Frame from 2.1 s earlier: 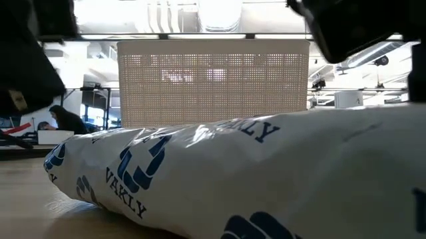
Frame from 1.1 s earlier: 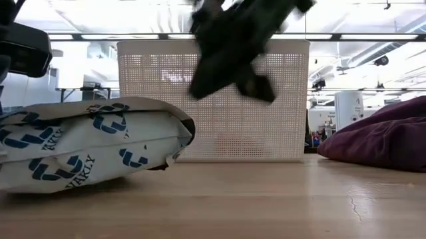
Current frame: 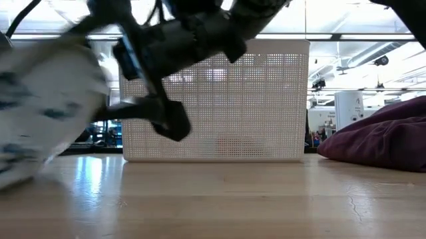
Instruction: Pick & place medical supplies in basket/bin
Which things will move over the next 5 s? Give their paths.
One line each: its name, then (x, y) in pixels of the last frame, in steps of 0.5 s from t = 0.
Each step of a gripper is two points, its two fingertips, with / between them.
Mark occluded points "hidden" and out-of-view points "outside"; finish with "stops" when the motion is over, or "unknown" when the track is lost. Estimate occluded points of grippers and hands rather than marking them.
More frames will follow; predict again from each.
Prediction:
white Vakly medical package with blue logos: (32, 113) (30, 108) (43, 102) hidden (216, 133) stops
robot's left gripper: outside (15, 141)/(15, 140) (7, 91)/(7, 91) outside outside outside outside outside outside outside outside
robot's right gripper: (36, 57)/(75, 118) (38, 81)/(73, 117) (61, 69)/(85, 94) outside (215, 36)/(231, 48) outside outside outside outside/(323, 19) (340, 23)/(327, 46) (337, 26)/(327, 48)

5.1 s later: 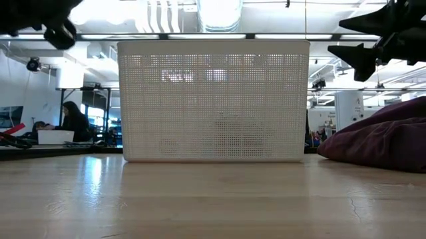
robot's left gripper: outside (91, 16)/(91, 16) (95, 39)/(95, 39) (103, 51)/(103, 51) (101, 59)/(101, 59) stops
robot's right gripper: (337, 26)/(327, 48) (337, 27)/(327, 50) (336, 32)/(326, 56) (334, 35)/(326, 57) (336, 40)/(326, 56) stops

